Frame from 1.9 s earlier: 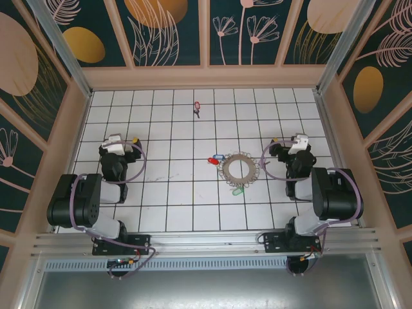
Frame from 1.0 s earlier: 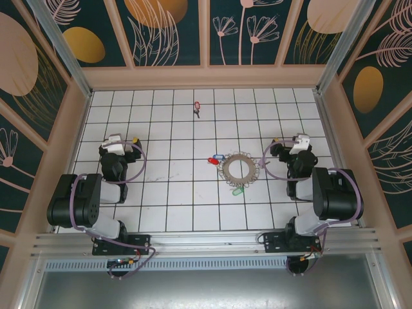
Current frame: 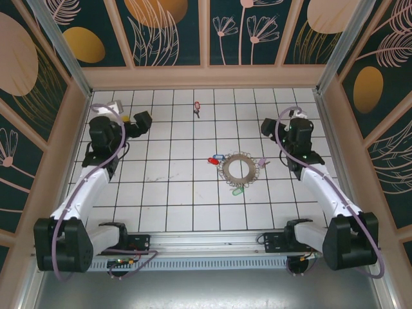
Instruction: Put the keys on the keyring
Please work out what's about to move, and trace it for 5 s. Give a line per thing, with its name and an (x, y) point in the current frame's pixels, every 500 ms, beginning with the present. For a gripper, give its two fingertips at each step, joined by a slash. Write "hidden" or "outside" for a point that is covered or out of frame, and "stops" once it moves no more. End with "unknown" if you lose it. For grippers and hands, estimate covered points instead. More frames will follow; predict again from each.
key with red tag: (197, 109) (197, 109) (197, 109) (197, 109) (197, 109) hidden (188, 131) (178, 150) (175, 154) stops
robot's left gripper: (128, 117)/(147, 113) (165, 104)/(184, 102) (184, 105)/(198, 105) (187, 110)/(196, 110) (189, 108)/(195, 108) (193, 109)/(194, 109) (186, 124)/(186, 124) (172, 155)/(172, 155) (164, 152)/(174, 153) (162, 155)/(174, 155) (163, 157)/(175, 157)
robot's right gripper: (268, 121)/(286, 129) (272, 132)/(292, 140) (283, 131)/(303, 140) (283, 132)/(303, 141) (282, 133)/(302, 142) (282, 133)/(302, 142) (275, 135)/(294, 143) (239, 163)/(254, 164) (239, 162)/(251, 162) (240, 155)/(246, 155) (237, 152)/(243, 151)

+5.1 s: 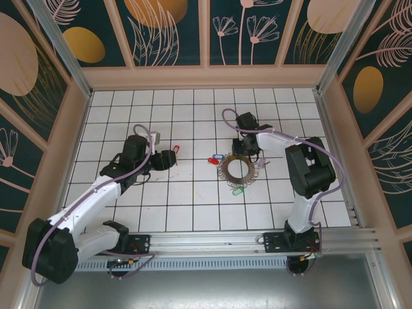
large metal keyring with tagged keys: (238, 169) (238, 169) (238, 170) (238, 170) (238, 169) (236, 171) (231, 171) (224, 171) (212, 182) (209, 191) (207, 191)
robot's left gripper: (162, 156)/(174, 155) (162, 157)/(174, 157) (162, 161)/(174, 160) (163, 162)/(175, 162) (163, 162)/(175, 162) (163, 163)/(175, 162) (166, 162)/(178, 161) (179, 144)/(186, 151) (202, 163)/(204, 174) (209, 176)/(209, 183) (206, 180)/(206, 181)
robot's right gripper: (237, 152)/(243, 151) (239, 152)/(245, 152) (243, 152)/(247, 152) (242, 154)/(247, 154) (243, 154)/(248, 154) (243, 155)/(245, 155) (238, 154)/(238, 154) (229, 153)/(229, 153) (216, 173)/(216, 172) (211, 181)/(211, 181) (210, 184)/(212, 174)

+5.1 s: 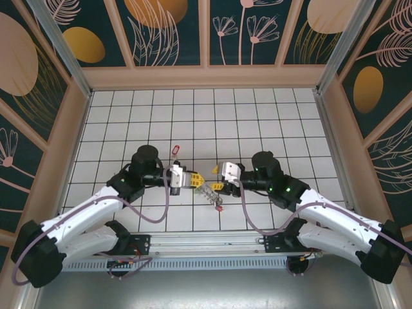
large metal keyring with tagged keys: (207, 191) (203, 195) (203, 195) (205, 200) (207, 204) (207, 198) (209, 193) (206, 194) (204, 195) stops
robot's left gripper: (203, 181)/(203, 182) (202, 185)/(201, 186) (203, 186)/(203, 186) (204, 177)/(202, 192) (202, 175)/(198, 200) (200, 182)/(198, 193) (201, 186)/(199, 192) (202, 185)/(200, 192) (203, 186)/(201, 192) (203, 184)/(201, 193) (202, 188)/(202, 188)
robot's right gripper: (211, 184)/(212, 174) (209, 193)/(209, 183) (205, 190)/(206, 181) (207, 185)/(207, 185) (208, 193)/(208, 193) (205, 190)/(205, 190) (210, 188)/(210, 187) (207, 190)/(207, 190) (206, 189)/(206, 189) (203, 189)/(203, 189) (203, 188)/(203, 185)

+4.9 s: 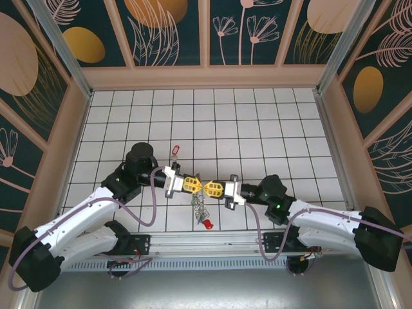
large metal keyring with tagged keys: (200, 198) (201, 194) (197, 194) (200, 193) (204, 193) (209, 193) (207, 194) (200, 193) (199, 192) (203, 193) (203, 193)
robot's left gripper: (202, 188)/(202, 188) (200, 184)/(199, 185) (199, 186)/(199, 186) (200, 185)/(200, 185) (199, 176)/(199, 185) (202, 178)/(202, 185) (204, 180)/(203, 185) (203, 184)/(203, 185) (201, 183)/(201, 183) (200, 184)/(200, 184) (201, 177)/(199, 191)
robot's right gripper: (203, 188)/(203, 188) (203, 186)/(205, 176) (204, 191)/(205, 181) (202, 188)/(203, 185) (207, 186)/(208, 186) (210, 184)/(210, 184) (207, 184)/(207, 184) (204, 187)/(205, 182) (202, 187)/(203, 176) (204, 186)/(204, 179) (205, 187)/(205, 187)

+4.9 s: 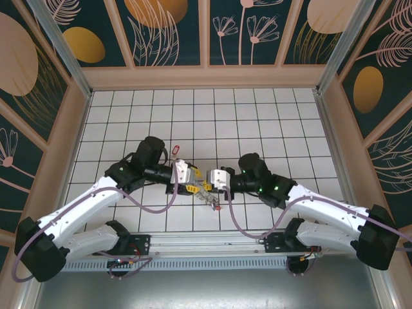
robot's left gripper: (201, 178)/(200, 189) (197, 162)/(202, 187) (201, 174)/(201, 181) (203, 175)/(203, 181) (201, 179)/(200, 189) (202, 182)/(202, 187) (195, 178)/(195, 185) (197, 175)/(197, 184) (200, 178)/(200, 185) (201, 180)/(200, 184) (202, 182)/(201, 185)

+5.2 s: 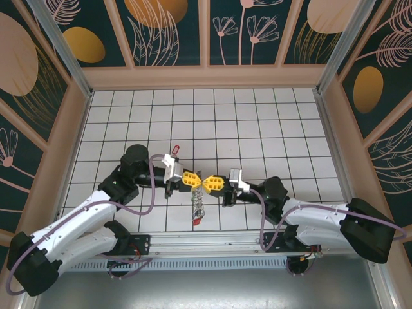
robot's left gripper: (201, 183)/(201, 184) (197, 180)/(197, 180) (198, 182)/(197, 182) (198, 183)/(198, 184) (195, 181)/(195, 186) (198, 181)/(198, 189) (199, 174)/(199, 185) (196, 178)/(196, 184) (197, 181)/(197, 182) stops
robot's right gripper: (203, 183)/(203, 183) (201, 181)/(203, 172) (203, 184)/(204, 181) (202, 185)/(202, 181) (203, 182)/(203, 182) (203, 179)/(203, 179) (200, 182)/(200, 182) (198, 182)/(198, 181) (199, 182)/(199, 181) (199, 187)/(199, 182) (199, 186)/(199, 185)

